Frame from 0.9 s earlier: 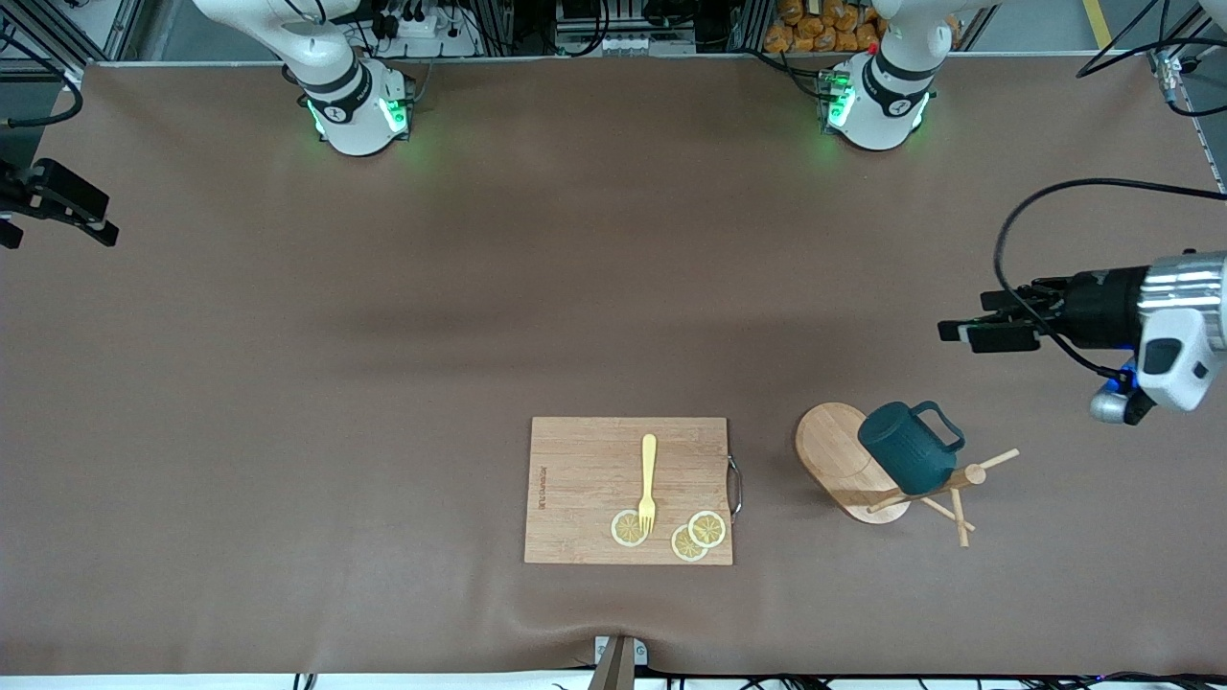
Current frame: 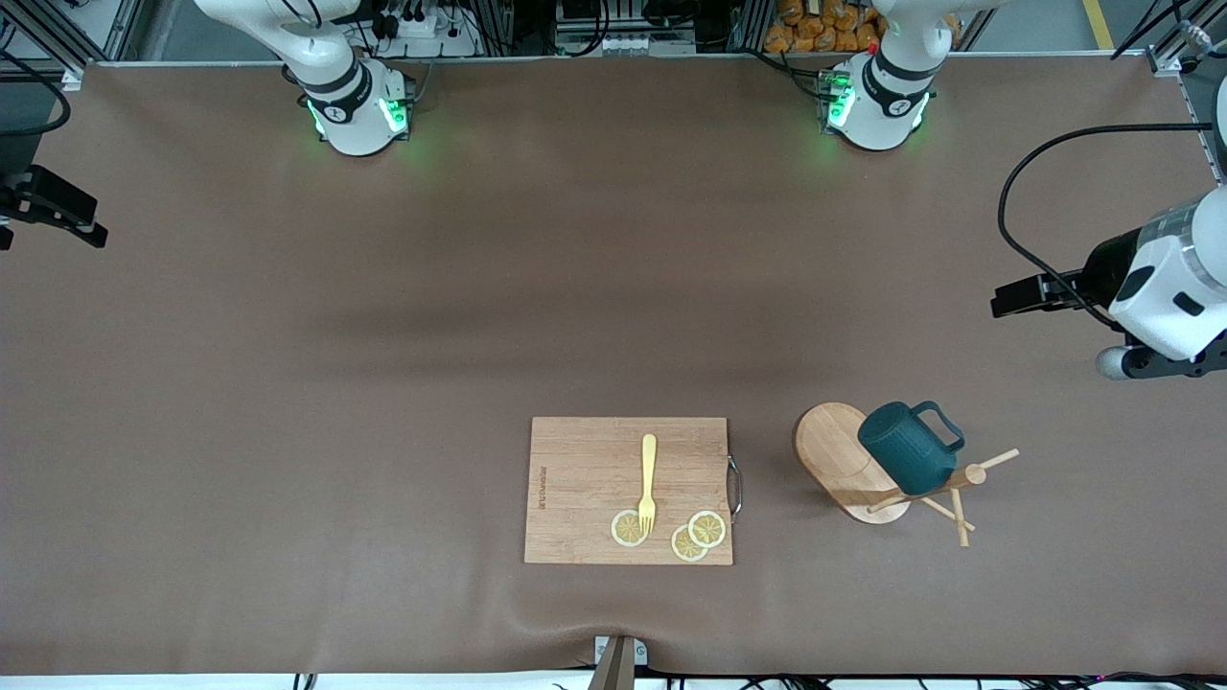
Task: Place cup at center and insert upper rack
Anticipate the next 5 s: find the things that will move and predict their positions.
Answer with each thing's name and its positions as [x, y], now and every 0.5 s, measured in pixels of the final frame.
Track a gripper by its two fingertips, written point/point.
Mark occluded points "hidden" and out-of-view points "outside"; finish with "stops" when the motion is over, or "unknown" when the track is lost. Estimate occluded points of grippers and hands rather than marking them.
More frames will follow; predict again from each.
robot's left gripper: [996, 309]/[1069, 301] [1017, 298]/[1095, 291] [1058, 290]/[1149, 291] [1066, 282]/[1160, 283] [1066, 281]/[1160, 283] [1067, 278]/[1160, 281] [1039, 290]/[1127, 293] [1075, 267]/[1166, 268] [1080, 266]/[1173, 268] [1087, 262]/[1180, 263] [1073, 258]/[1162, 260]
robot's right gripper: [13, 242]/[101, 240] [40, 247]/[115, 241] [44, 244]/[119, 242] [32, 238]/[112, 236] [43, 219]/[121, 217] [47, 213]/[125, 210] stops

